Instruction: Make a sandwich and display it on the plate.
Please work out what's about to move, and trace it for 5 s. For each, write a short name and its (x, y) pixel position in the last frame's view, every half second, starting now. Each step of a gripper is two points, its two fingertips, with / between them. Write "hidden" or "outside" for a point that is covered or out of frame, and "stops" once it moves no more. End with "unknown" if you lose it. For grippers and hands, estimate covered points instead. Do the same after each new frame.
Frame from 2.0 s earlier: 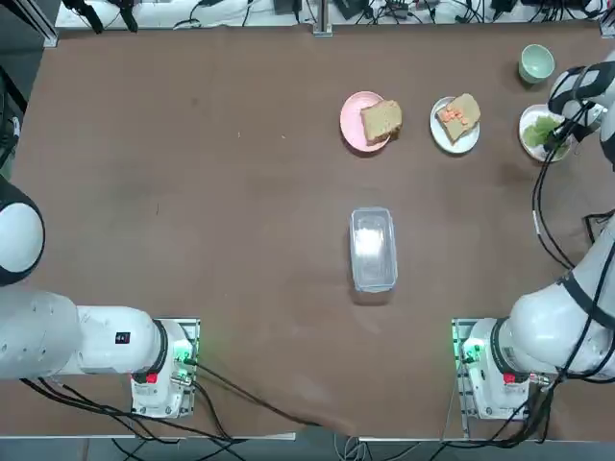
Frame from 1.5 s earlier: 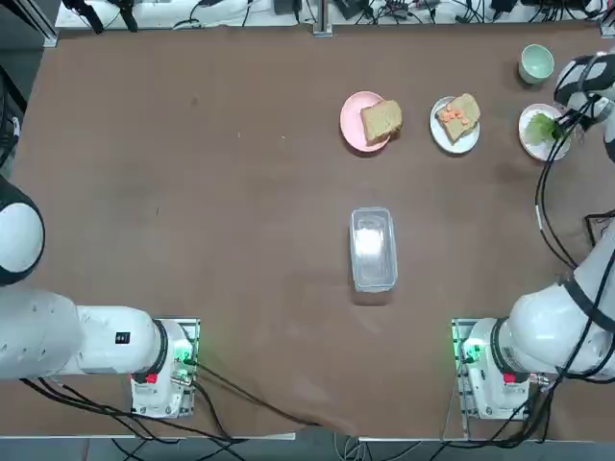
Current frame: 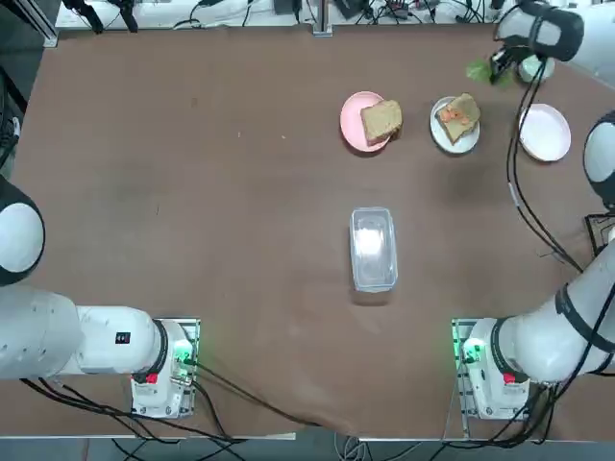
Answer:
green lettuce leaf: (487, 73) (472, 89) (466, 102) (466, 108) (465, 110) stops
right gripper: (490, 79)/(494, 81) (477, 92)/(480, 93) (471, 101)/(474, 103) (471, 106)/(475, 108) (467, 110)/(471, 112) (461, 114)/(467, 116) (460, 94)/(471, 100) (431, 88)/(450, 93) (411, 89)/(432, 94) (400, 96)/(419, 103) (393, 101)/(410, 109)

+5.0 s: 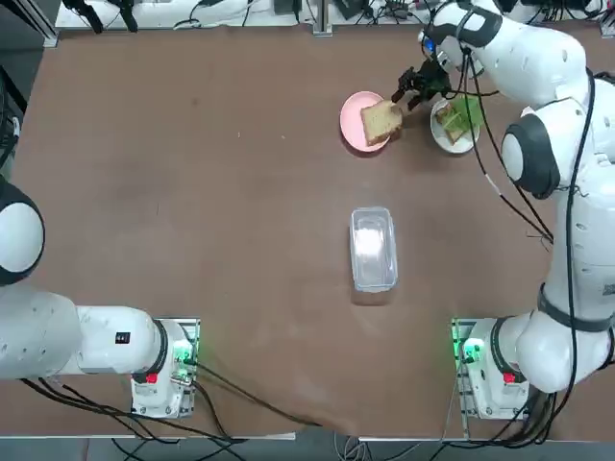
plain bread slice: (381, 121) (381, 121) (380, 122) (379, 121) (387, 113) (409, 102) (432, 91) (449, 91) (462, 101) (464, 109) (463, 112)
right gripper: (393, 101)/(410, 109) (389, 105)/(404, 113) (388, 107)/(396, 112) (390, 106)/(394, 109) (397, 98)/(401, 100) (420, 84)/(423, 87) (443, 71)/(446, 74) (459, 69)/(462, 72) (471, 79)/(474, 82) (474, 88)/(477, 91) (474, 92)/(477, 95)

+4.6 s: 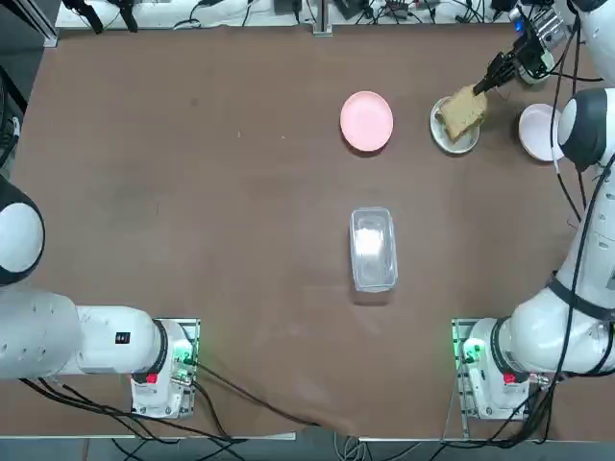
right gripper: (474, 90)/(477, 93) (474, 93)/(477, 96) (476, 91)/(480, 95) (479, 84)/(486, 91) (486, 73)/(496, 81) (491, 64)/(503, 72) outside outside outside outside outside

